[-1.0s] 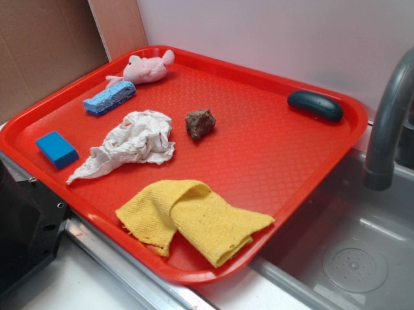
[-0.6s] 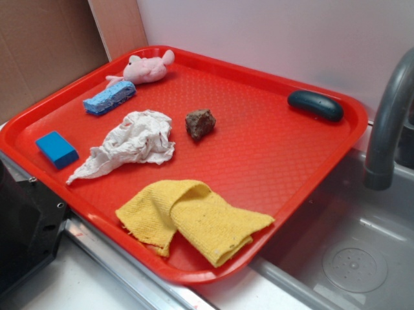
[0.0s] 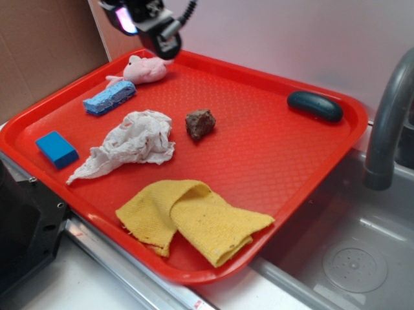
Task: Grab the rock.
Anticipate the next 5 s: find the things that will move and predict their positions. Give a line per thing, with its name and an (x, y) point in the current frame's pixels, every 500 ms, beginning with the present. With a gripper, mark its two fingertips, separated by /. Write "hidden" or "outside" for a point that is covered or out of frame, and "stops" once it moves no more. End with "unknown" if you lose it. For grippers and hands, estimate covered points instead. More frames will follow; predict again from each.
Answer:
brown rock: (200, 124) (200, 124) hidden hidden (188, 125) (188, 125) (188, 125) (181, 122) (166, 92) hidden hidden
robot's right gripper: (142, 36)/(173, 53) (187, 87)/(213, 107) (196, 124)/(217, 143) (185, 126)/(204, 140) (139, 43)/(151, 45) (126, 42)/(150, 47) (159, 97)/(193, 111) (184, 135)/(210, 144) (163, 98)/(187, 105) outside outside

